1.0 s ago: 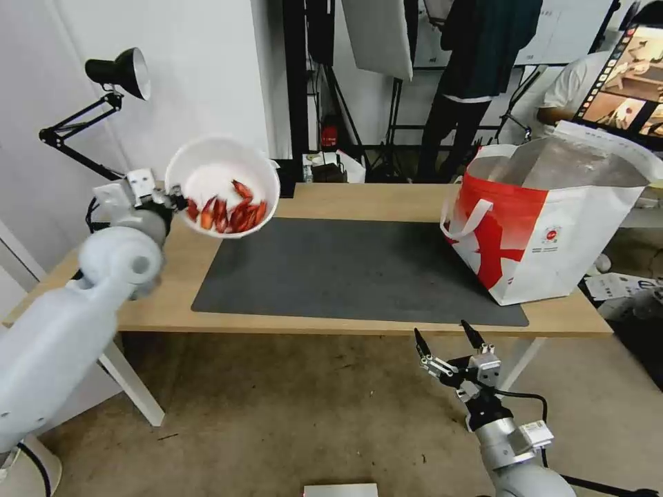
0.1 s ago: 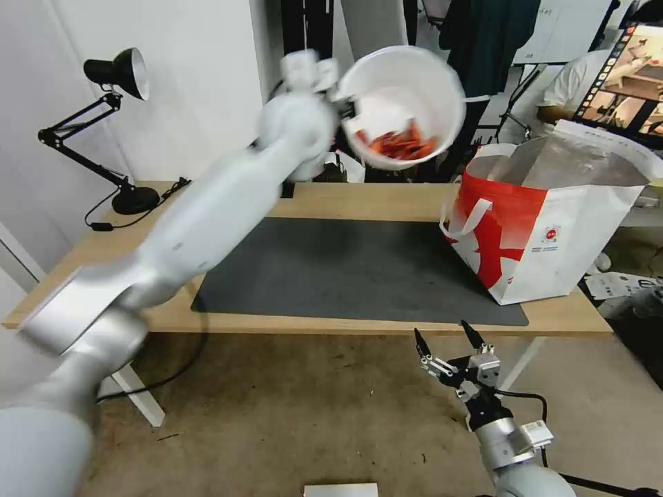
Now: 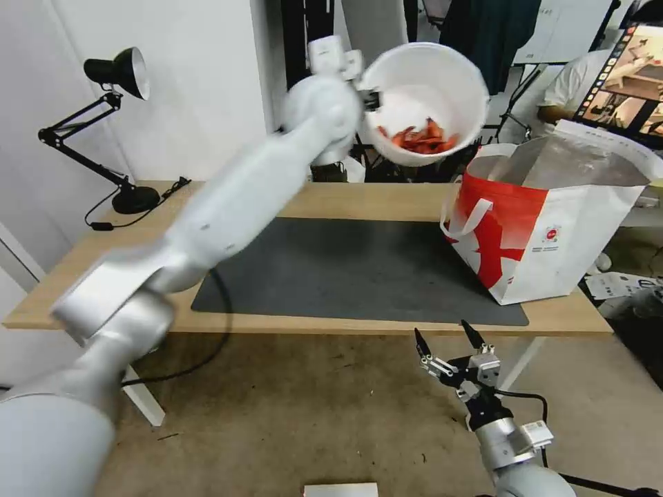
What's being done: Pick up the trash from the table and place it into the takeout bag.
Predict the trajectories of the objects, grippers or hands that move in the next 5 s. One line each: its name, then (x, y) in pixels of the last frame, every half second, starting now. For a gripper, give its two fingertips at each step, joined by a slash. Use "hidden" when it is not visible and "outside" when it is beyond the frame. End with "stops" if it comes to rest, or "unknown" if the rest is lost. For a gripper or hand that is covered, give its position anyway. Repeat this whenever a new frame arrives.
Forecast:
white bowl of crayfish shells: (424, 105) (498, 115) (520, 106) (516, 120) (514, 134) (518, 145) (527, 151) hidden (526, 203) stops
robot's left gripper: (376, 97)/(376, 97) (434, 113)/(434, 113) (464, 83)/(464, 83) (434, 100)/(434, 100) (473, 98)/(473, 98) (496, 102)/(496, 102) (502, 104)/(502, 104) (506, 86)/(524, 110) (433, 119)/(479, 142) (278, 204)/(321, 204) (159, 288)/(212, 284)

